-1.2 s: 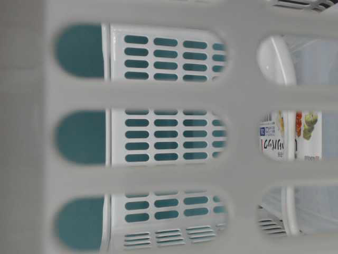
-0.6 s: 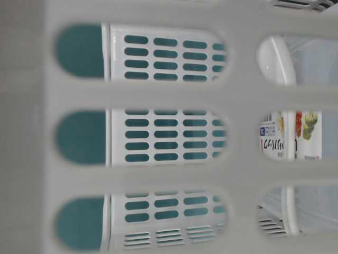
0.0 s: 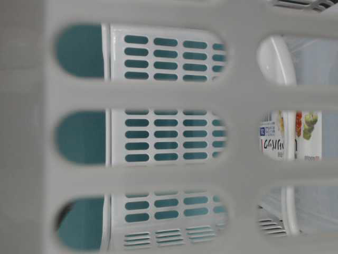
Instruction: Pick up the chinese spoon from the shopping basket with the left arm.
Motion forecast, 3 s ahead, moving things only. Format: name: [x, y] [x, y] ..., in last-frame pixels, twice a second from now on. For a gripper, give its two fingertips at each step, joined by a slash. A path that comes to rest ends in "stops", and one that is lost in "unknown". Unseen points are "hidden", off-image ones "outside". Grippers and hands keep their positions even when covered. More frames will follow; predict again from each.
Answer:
white chinese spoon: [283, 115] [283, 115] [283, 115] [286, 111] [290, 104] hidden hidden
black robot gripper: [68, 186]/[77, 198] [155, 130]/[165, 146] [258, 118]/[262, 129] [315, 111]/[321, 129] [305, 104]/[314, 119] outside outside

